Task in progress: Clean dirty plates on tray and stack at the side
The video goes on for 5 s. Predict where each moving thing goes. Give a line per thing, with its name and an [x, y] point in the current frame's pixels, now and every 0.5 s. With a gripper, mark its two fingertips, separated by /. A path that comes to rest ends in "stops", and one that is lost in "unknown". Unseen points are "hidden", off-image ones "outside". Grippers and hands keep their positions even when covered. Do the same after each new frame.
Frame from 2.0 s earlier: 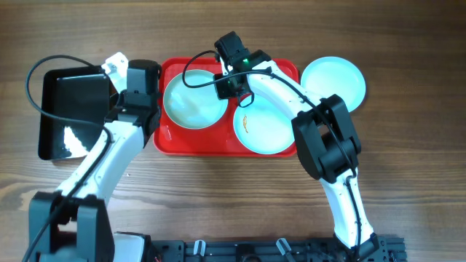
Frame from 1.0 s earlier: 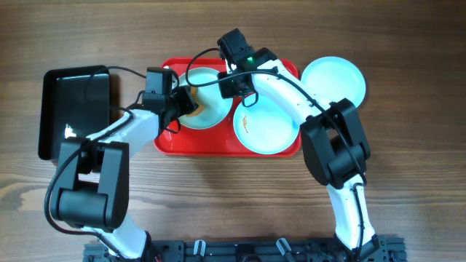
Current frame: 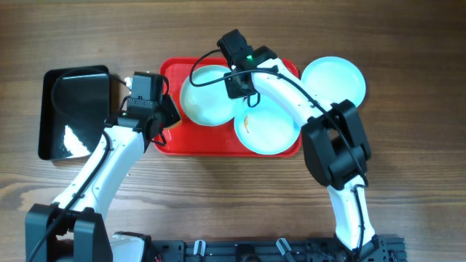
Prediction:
light blue plate: [210, 95] [238, 53] [240, 42] [256, 46] [305, 66] [334, 80] [333, 85] stops
light blue plate: [266, 122] [266, 122] [266, 122] [266, 122] [266, 122] [266, 122] [266, 122] [266, 122] [264, 123] [216, 122] [208, 122]
robot's right gripper: [244, 87]/[244, 87] [267, 40]/[268, 40] [260, 22]/[260, 22] [266, 22]/[266, 22] [344, 47]/[344, 47] [360, 96]/[365, 99] [295, 93]/[316, 101] [279, 111]/[302, 102] [274, 112]/[288, 104] [232, 116]/[245, 110] [229, 119]/[246, 117]

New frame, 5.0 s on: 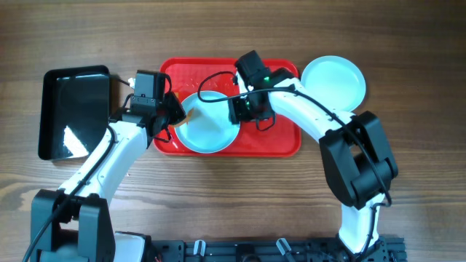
light blue plate: [208, 122] [207, 122] [206, 116] [206, 113] [205, 118] [204, 116] [203, 116] [204, 115] [205, 115] [202, 115] [216, 103]
green and orange sponge: [177, 112] [177, 112] [189, 113] [199, 113] [200, 113] [194, 118] [185, 115] [191, 106] [201, 108] hidden hidden
robot's left gripper: [173, 108]/[173, 108] [173, 108]/[173, 108] [176, 107]/[176, 107] [199, 111]/[199, 111] [201, 108]/[201, 108] [198, 116]/[198, 116] [164, 109]/[164, 109] [191, 103]/[191, 103] [189, 111]/[189, 111] [146, 103]/[146, 103] [166, 114]/[166, 114]
robot's right gripper: [229, 119]/[246, 117] [234, 126]/[244, 128] [238, 119]/[239, 120] [235, 108]/[236, 108] [232, 110]/[233, 110] [233, 109]/[233, 109] [232, 110]/[232, 110] [233, 109]/[234, 109] [234, 109]/[234, 109] [233, 109]/[233, 109] [257, 81]/[258, 81]

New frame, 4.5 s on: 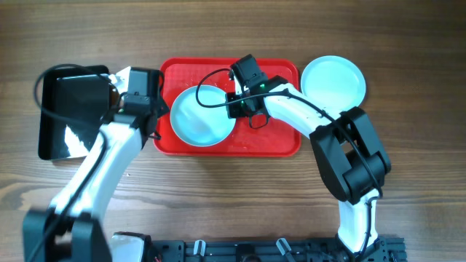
light blue plate: [202, 115] [216, 103] [230, 91] [242, 81] [253, 83] [292, 83] [337, 79] [333, 84] stops
green and orange sponge: hidden hidden [186, 114] [186, 114] [186, 115] [186, 115] [184, 114] [163, 111] [96, 119] [83, 126] [76, 122]
robot's left gripper: [146, 103]/[146, 103] [166, 114]/[166, 114] [183, 112]/[183, 112] [184, 111]/[184, 111] [184, 111]/[184, 111] [184, 112]/[184, 112] [184, 112]/[184, 112] [163, 101]/[163, 101] [81, 107]/[81, 106] [64, 114]/[86, 86] [98, 136]/[120, 109]
robot's right gripper: [233, 109]/[233, 109] [257, 81]/[258, 81] [267, 68]/[267, 68] [265, 62]/[266, 62] [266, 77]/[266, 77] [345, 73]/[345, 73] [362, 85]/[372, 94] [281, 90]/[302, 99] [232, 115]/[263, 117] [235, 116]/[267, 119] [261, 157]/[300, 155]

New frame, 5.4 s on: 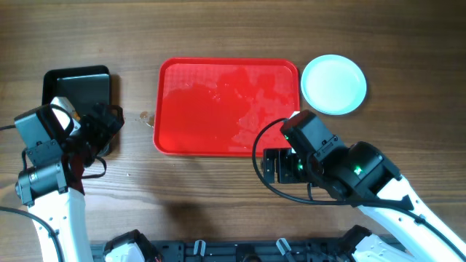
robot's left gripper: [98, 136]/[120, 109] [98, 136]/[120, 109] [99, 136]/[120, 109] [99, 136]/[120, 109] [99, 136]/[120, 109] [99, 136]/[120, 109] [99, 136]/[120, 109] [98, 136]/[120, 109] [112, 131]/[141, 114] [123, 145]/[162, 149] [127, 136]/[163, 138]
robot's right gripper: [263, 164]/[301, 162] [266, 155]/[304, 153] [298, 131]/[328, 127] [327, 137]/[359, 132] [341, 131]/[375, 134] [336, 133]/[377, 131] stops

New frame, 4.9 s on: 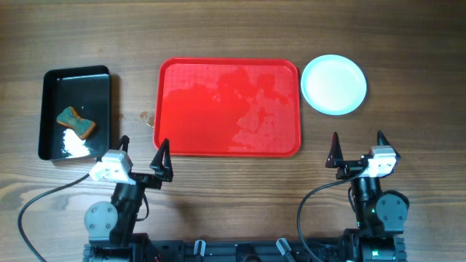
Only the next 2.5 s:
robot's left gripper: [128, 136]/[165, 140] [114, 141]/[150, 136] [111, 140]/[150, 138] stops

